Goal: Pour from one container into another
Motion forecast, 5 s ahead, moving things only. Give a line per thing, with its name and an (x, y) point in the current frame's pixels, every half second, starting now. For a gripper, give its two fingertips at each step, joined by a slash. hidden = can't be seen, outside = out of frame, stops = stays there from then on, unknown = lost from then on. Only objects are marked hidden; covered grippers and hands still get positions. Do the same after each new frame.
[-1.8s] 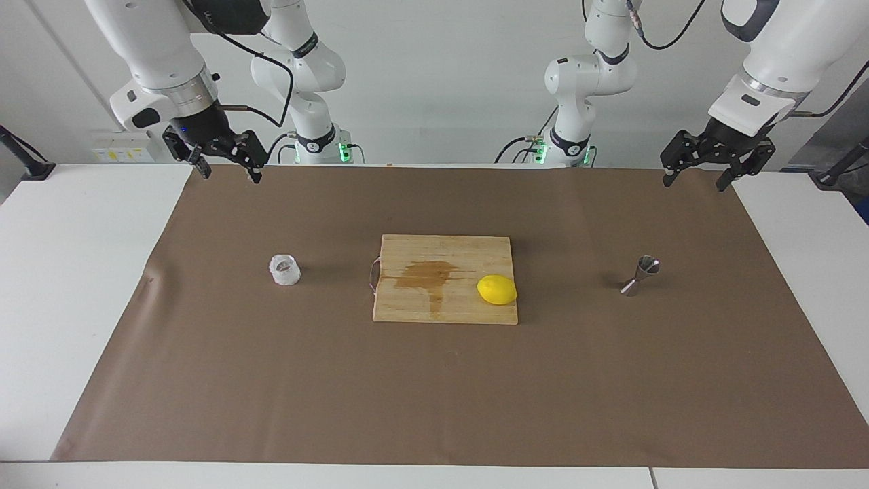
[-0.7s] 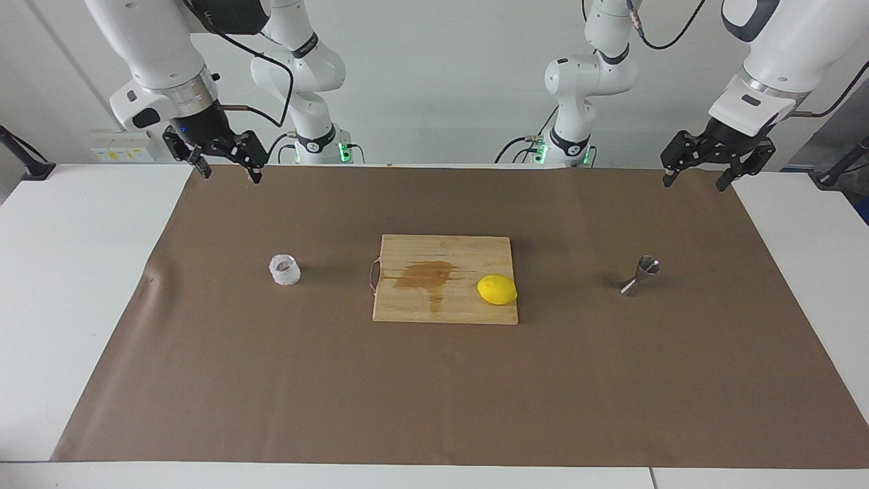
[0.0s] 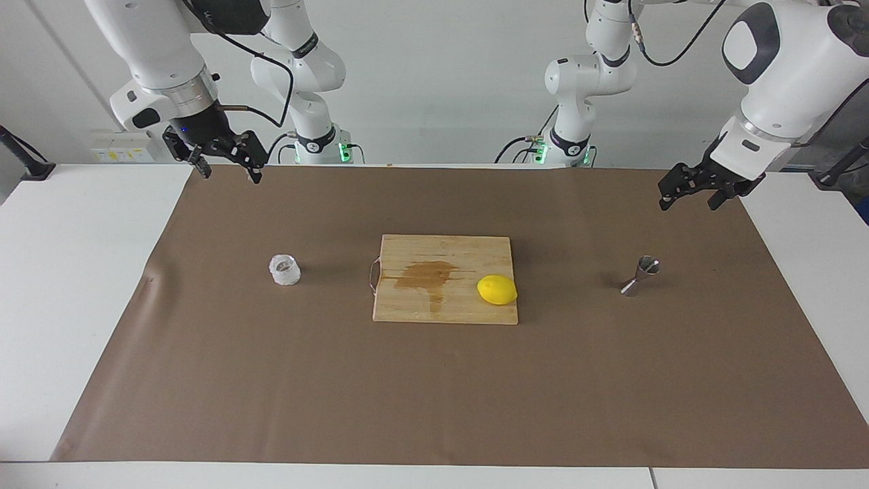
robot's left gripper: (667, 206)/(712, 205) (693, 231)/(724, 223) (699, 247)/(715, 228) (705, 264)/(701, 236) (690, 277)/(677, 244) (676, 286)/(663, 251) (662, 286)/(650, 253) (654, 284)/(640, 253) stops

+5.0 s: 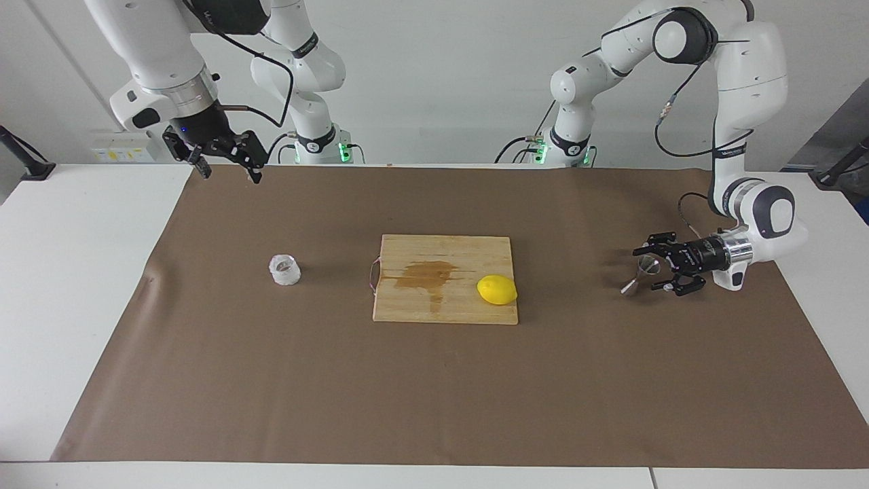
metal jigger: (641, 276) (641, 276) (641, 276) (641, 276) (641, 276) (642, 276) (643, 276) (631, 267) (597, 262) (551, 259) (500, 255)
robot's left gripper: (654, 287)/(637, 256) (653, 287)/(635, 255) (646, 283)/(634, 259) (645, 281)/(634, 261) (643, 280)/(634, 263) (644, 280)/(635, 265) (646, 282)/(638, 266) (640, 272)/(631, 256) (606, 264)/(598, 248) (551, 267)/(541, 250) (496, 262)/(484, 245)

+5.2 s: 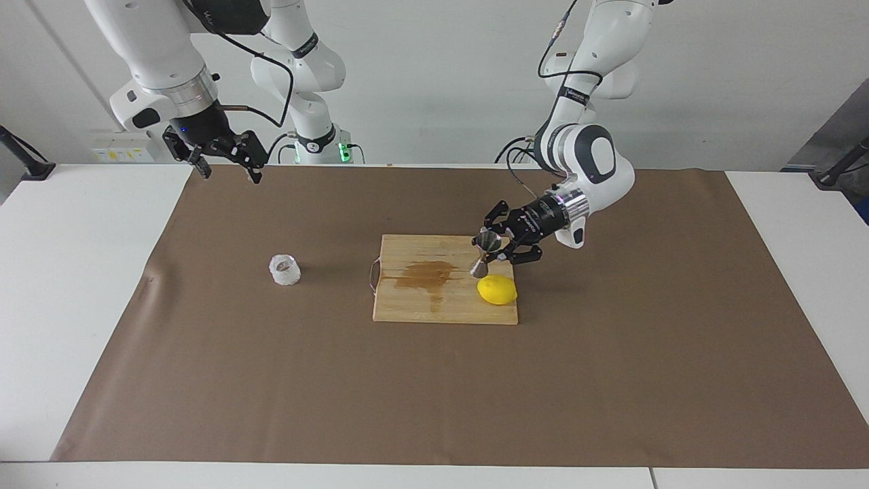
metal jigger: (485, 254) (449, 246) (435, 250) (430, 252) stops
robot's left gripper: (486, 260)/(474, 244) (450, 252)/(438, 237) (435, 255)/(425, 241) (427, 257)/(417, 244) (426, 260)/(416, 247) (426, 261)/(417, 248) (428, 263)/(416, 246) (439, 268)/(419, 241) (447, 272)/(427, 246) (451, 270)/(433, 246) (450, 269)/(437, 243)

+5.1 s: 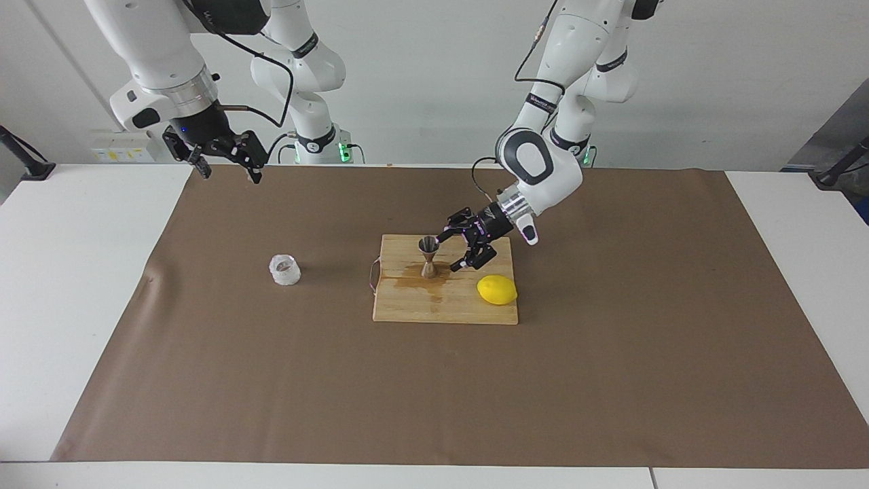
robot's left gripper: (451, 270)/(438, 243) (457, 271)/(445, 244) (478, 270)/(473, 239) (528, 263)/(529, 231) (575, 263)/(580, 232) (616, 259)/(629, 232) (653, 242)/(679, 223) (675, 230)/(717, 224) (683, 205)/(733, 210) (676, 196)/(725, 201) (659, 193)/(707, 196)
robot's right gripper: (210, 174)/(257, 179) (210, 174)/(257, 179) (210, 174)/(257, 179) (210, 174)/(257, 179) (210, 174)/(257, 179) (210, 174)/(257, 179) (209, 174)/(257, 179) (209, 186)/(259, 182) (225, 213)/(270, 197) (234, 239)/(271, 216) (241, 265)/(268, 236)

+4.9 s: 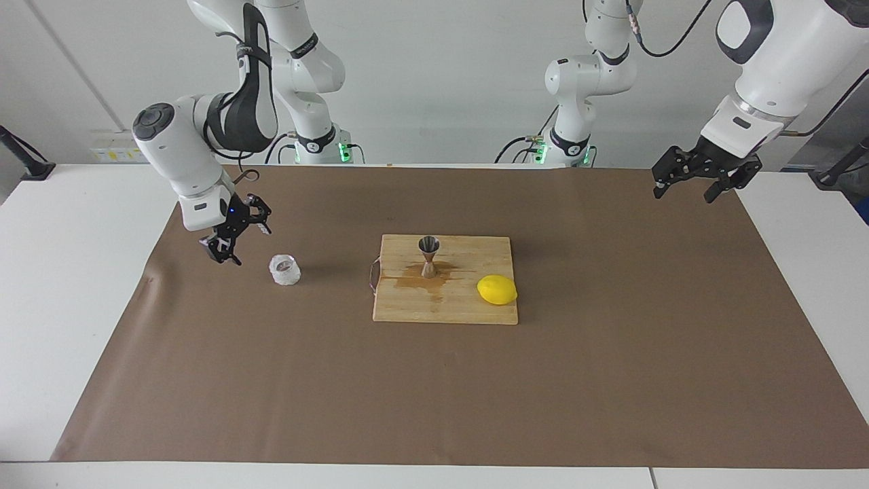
small clear cup: (285, 269) (285, 269) (285, 269) (285, 269) (285, 269) (285, 269) (286, 269) (293, 273) (317, 272) (354, 266) (381, 257)
robot's left gripper: (661, 194)/(708, 198) (664, 190)/(712, 193) (675, 189)/(725, 189) stops
robot's right gripper: (239, 262)/(267, 233) (252, 278)/(270, 247) (259, 283)/(273, 252) (271, 287)/(282, 257) (283, 289)/(293, 259) (283, 289)/(293, 260) (288, 285)/(294, 268) (293, 288)/(300, 271) (317, 289)/(326, 271) (352, 284)/(361, 266) (373, 275)/(382, 258)

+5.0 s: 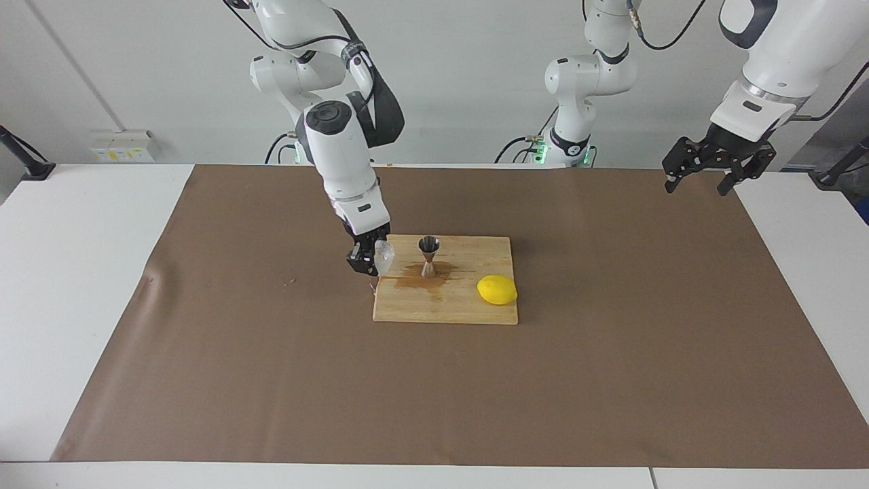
small clear cup: (382, 257) (392, 254) (399, 250) (403, 249) (405, 247) (406, 244) (403, 239) stops
robot's right gripper: (373, 275)/(382, 258) (384, 271)/(390, 255) (397, 265)/(400, 249) (402, 263)/(401, 249) (404, 263)/(401, 249) (406, 260)/(401, 247) (405, 256)/(399, 243) (404, 255)/(398, 243) (407, 252)/(400, 241) stops

